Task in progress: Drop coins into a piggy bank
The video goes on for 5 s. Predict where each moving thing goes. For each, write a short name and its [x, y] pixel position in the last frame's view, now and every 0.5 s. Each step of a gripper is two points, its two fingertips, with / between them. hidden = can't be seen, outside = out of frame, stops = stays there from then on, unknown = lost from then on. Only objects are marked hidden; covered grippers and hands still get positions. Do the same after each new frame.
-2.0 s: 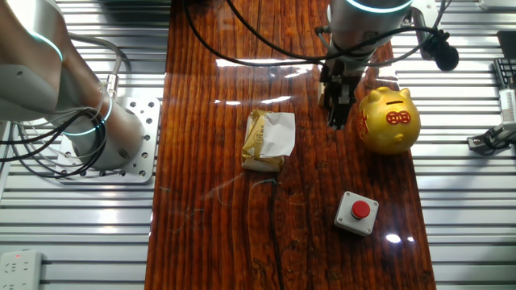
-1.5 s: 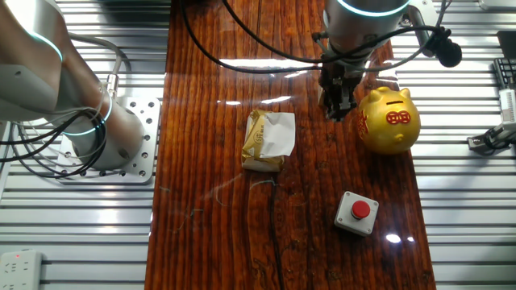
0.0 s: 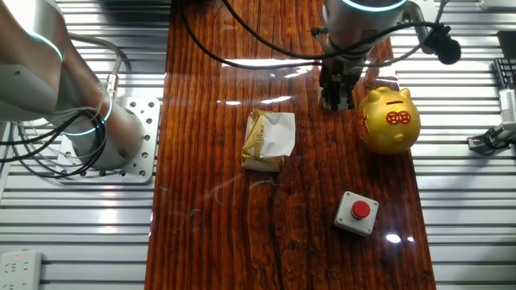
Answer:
gripper: [329, 104]/[329, 104] [329, 99]/[329, 99] [344, 68]/[344, 68] [368, 34]/[368, 34] [371, 27]/[371, 27] [370, 35]/[370, 35] [360, 54]/[360, 54] [356, 59]/[356, 59] stops

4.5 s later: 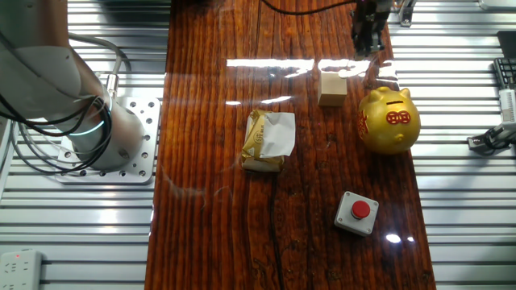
small coin: hidden hidden hidden [348, 42] [340, 42] [337, 40] [335, 37] [328, 39] [328, 40] [330, 43] [331, 45]
gripper: [358, 59]/[358, 59] [357, 59]/[357, 59] [354, 56]/[354, 56] [349, 49]/[349, 49] [339, 47]/[339, 47] [337, 44]/[337, 44] [334, 42]/[334, 42] [328, 45]/[328, 45] [328, 45]/[328, 45] [330, 48]/[330, 48] [331, 50]/[331, 50]

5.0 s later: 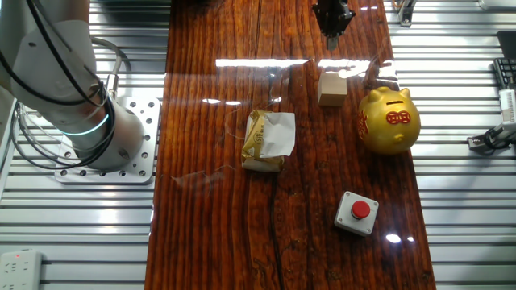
small coin: [331, 45] [331, 45] [333, 45] [334, 46] [336, 47] [337, 47] [339, 47] [339, 47] [340, 49] stops
gripper: [331, 50]/[331, 50] [331, 50]/[331, 50] [333, 49]/[333, 49] [335, 49]/[335, 49] [337, 51]/[337, 51] [338, 51]/[338, 51] stops

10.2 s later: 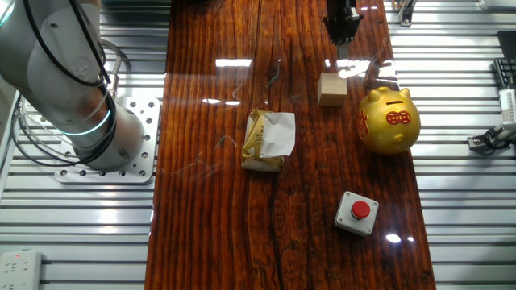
small coin: [343, 55] [343, 56] [344, 57] [344, 60] [343, 66] [343, 70] stops
gripper: [343, 58]/[343, 58] [343, 60]/[343, 60] [343, 60]/[345, 60] [342, 61]/[347, 61] [343, 63]/[348, 63] [343, 65]/[348, 66] [343, 66]/[348, 66] stops

